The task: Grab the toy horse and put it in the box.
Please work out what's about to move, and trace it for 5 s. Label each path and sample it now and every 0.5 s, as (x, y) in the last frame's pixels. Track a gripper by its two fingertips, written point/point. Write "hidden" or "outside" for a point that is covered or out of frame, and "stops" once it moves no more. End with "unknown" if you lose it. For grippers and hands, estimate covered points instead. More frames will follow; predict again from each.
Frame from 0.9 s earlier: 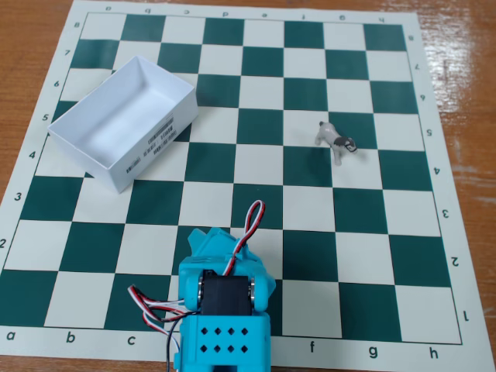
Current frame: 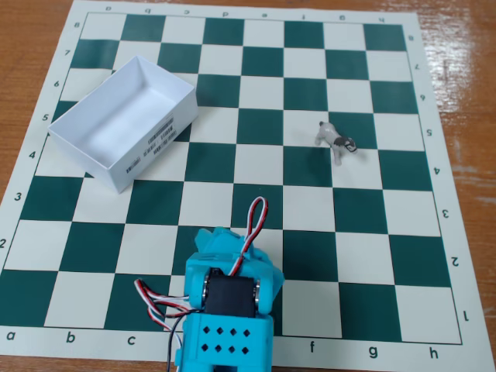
gray toy horse: (335, 140) (335, 140) (335, 140) (335, 140) (335, 140) (335, 140) (335, 140) (335, 140) (335, 140) (334, 140) (303, 127)
gripper: outside (256, 335)/outside (288, 260)/(273, 303) (293, 250)/(265, 281) (284, 256)/(250, 274) (288, 247)/(252, 254) (296, 235)/(260, 241) (298, 235)/(263, 242) (299, 236)/(265, 242) (302, 232)/(299, 233) (288, 221)/(285, 222)

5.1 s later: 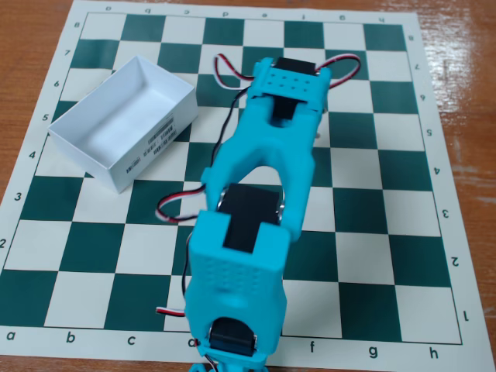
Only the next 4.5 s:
gray toy horse: (295, 123) (215, 94) (152, 76) (129, 76) (124, 84) (118, 103) (113, 122) (109, 133) stops
gripper: (276, 209)/(274, 211) (202, 141)/(202, 144) (138, 81)/(139, 85) (124, 64)/(125, 67) (118, 61)/(124, 81) (141, 62)/(148, 98) (221, 135)/(216, 174) (238, 269)/(222, 310) outside outside

